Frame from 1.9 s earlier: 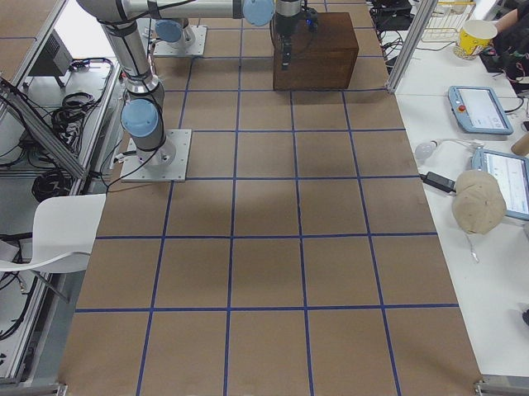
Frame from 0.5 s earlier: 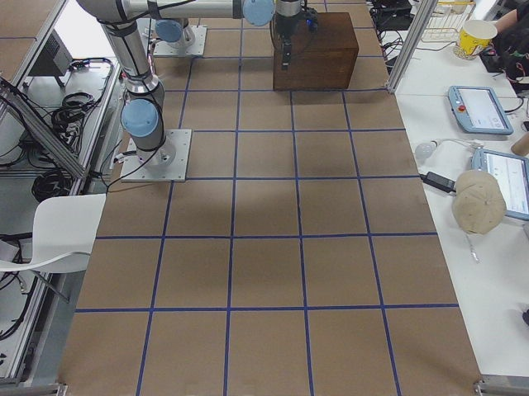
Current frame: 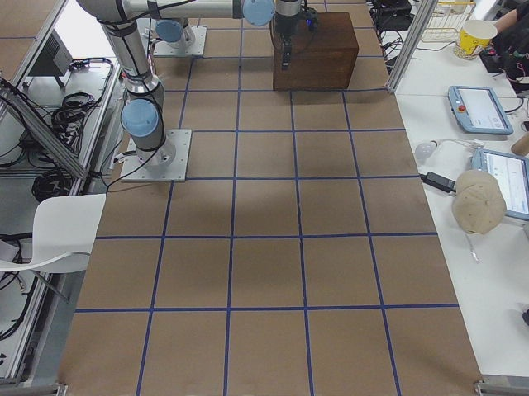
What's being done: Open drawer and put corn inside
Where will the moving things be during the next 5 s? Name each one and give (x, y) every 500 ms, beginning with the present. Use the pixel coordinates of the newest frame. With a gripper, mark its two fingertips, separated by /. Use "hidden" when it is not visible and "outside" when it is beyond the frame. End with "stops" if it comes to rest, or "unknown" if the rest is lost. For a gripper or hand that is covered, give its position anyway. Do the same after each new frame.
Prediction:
robot's left gripper: outside outside outside outside/(295, 5) (297, 10)/(298, 16) (297, 16)/(300, 22) (297, 20)/(301, 26) (298, 23)/(301, 28) (298, 24)/(301, 30) (301, 24)/(303, 30) (301, 20)/(304, 25)

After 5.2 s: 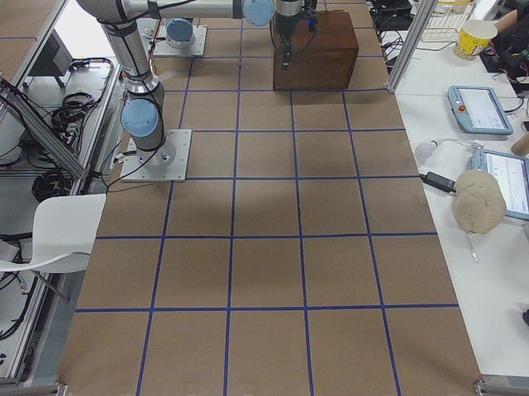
robot's left gripper: (302, 19)/(304, 24) (301, 15)/(305, 20) (301, 12)/(305, 18) (302, 6)/(305, 11) outside/(296, 3) outside/(286, 2) outside/(279, 3) (282, 7)/(273, 11) (282, 9)/(274, 13) (281, 11)/(277, 13) (284, 5)/(281, 6)

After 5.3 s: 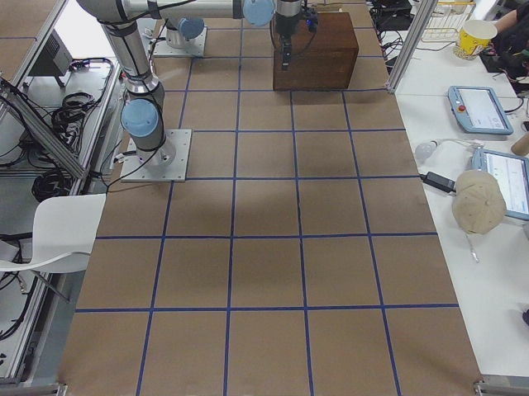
robot's left gripper: outside outside outside (300, 0)/(300, 3) (299, 8)/(300, 10) (299, 13)/(299, 15) (300, 13)/(300, 18) (300, 2)/(302, 10) outside outside outside

